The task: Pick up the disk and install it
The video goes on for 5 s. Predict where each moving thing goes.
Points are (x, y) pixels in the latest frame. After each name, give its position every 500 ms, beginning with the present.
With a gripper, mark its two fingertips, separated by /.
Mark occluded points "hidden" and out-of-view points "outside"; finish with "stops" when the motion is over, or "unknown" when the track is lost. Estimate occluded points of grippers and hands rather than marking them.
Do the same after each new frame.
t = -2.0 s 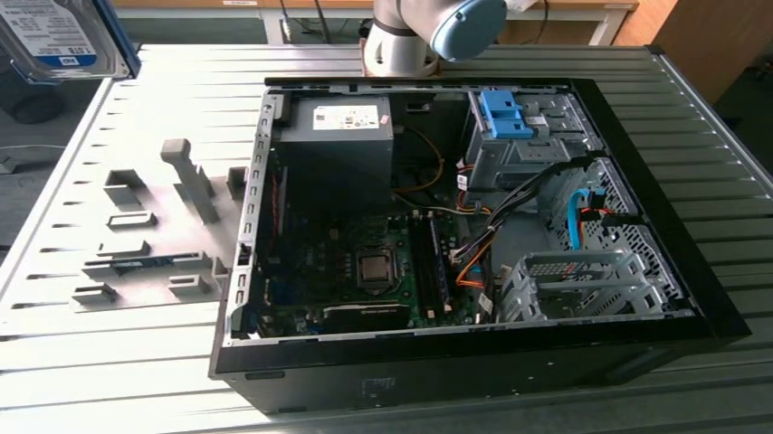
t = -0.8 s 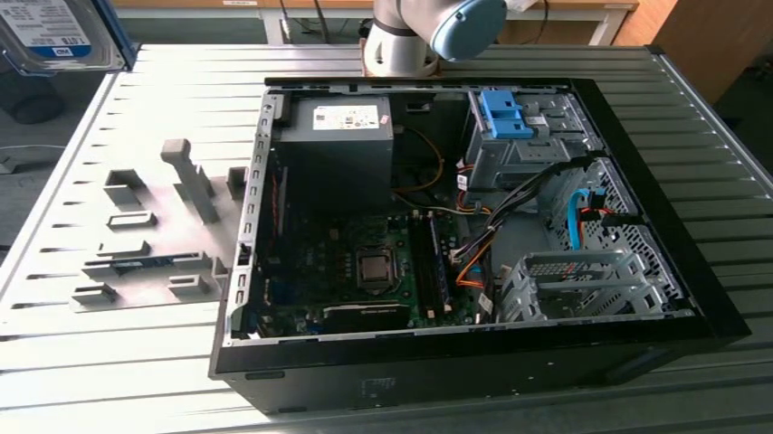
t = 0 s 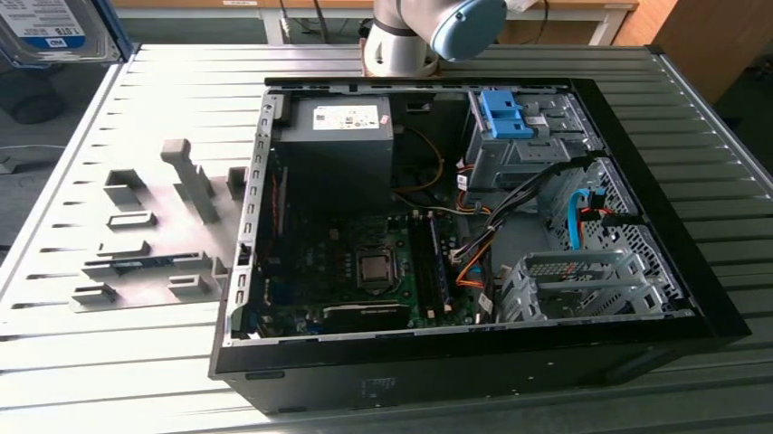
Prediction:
hard disk in blue caddy: (42, 12) (43, 11) (45, 11) (50, 11) (56, 11) (63, 11) (68, 11) (73, 11) (78, 11) (82, 12) (87, 12)

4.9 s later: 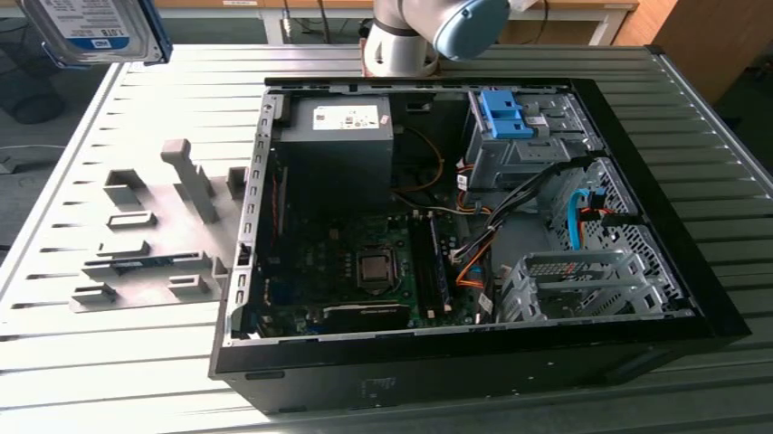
hard disk in blue caddy: (86, 12) (93, 12) (100, 12) (108, 12) (115, 12) (121, 12) (127, 12) (131, 12) (136, 12) (141, 12) (146, 12)

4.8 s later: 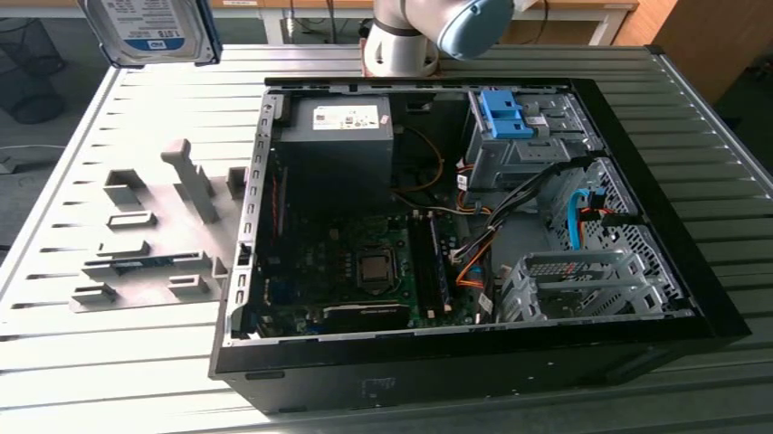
hard disk in blue caddy: (144, 12) (149, 12) (154, 12) (159, 12) (165, 12) (175, 12) (186, 12) (196, 12) (209, 12) stops

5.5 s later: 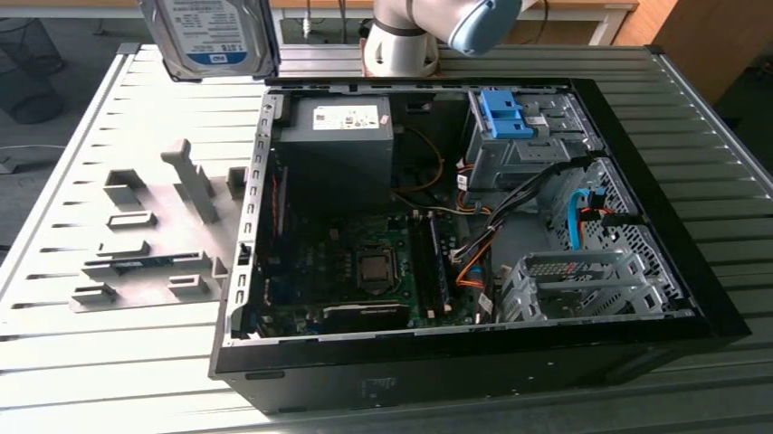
hard disk in blue caddy: (208, 20) (228, 20) (248, 20) (266, 20) (269, 22) (268, 25) (266, 29) (272, 30) (284, 30) (295, 30) (297, 32)

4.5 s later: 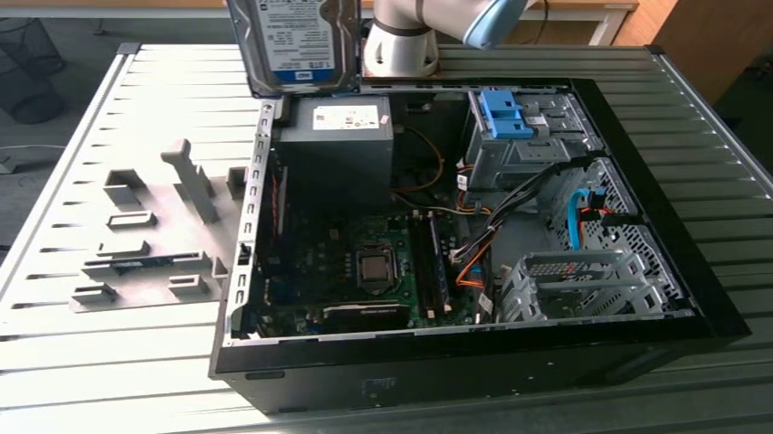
hard disk in blue caddy: (295, 30) (297, 32) (299, 35) (301, 37) (303, 39) (303, 41) (303, 42) (303, 43) (303, 45) (315, 45) (327, 45)

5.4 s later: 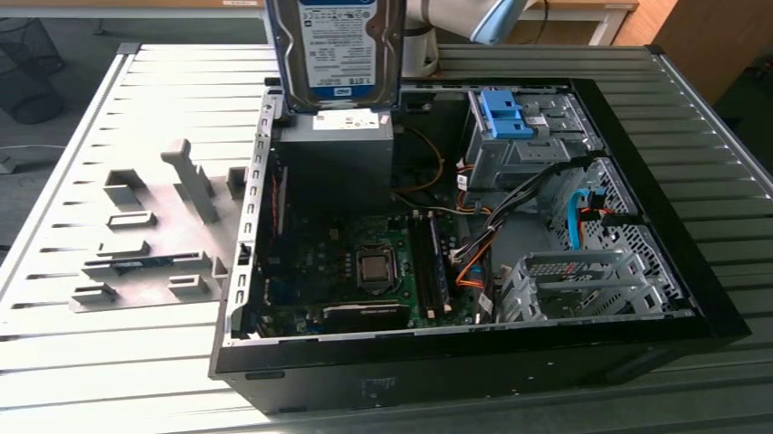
hard disk in blue caddy: (337, 45) (340, 51) (350, 53) (365, 54) (372, 54) (379, 54) (386, 53) (391, 54) (392, 58) (393, 66) (394, 72)
gripper: outside outside/(303, 4) outside/(308, 8) outside/(332, 8) outside/(353, 8) outside/(356, 8) outside/(356, 8) outside/(357, 8) outside/(357, 15) (355, 6)/(358, 25) (356, 11)/(359, 31)

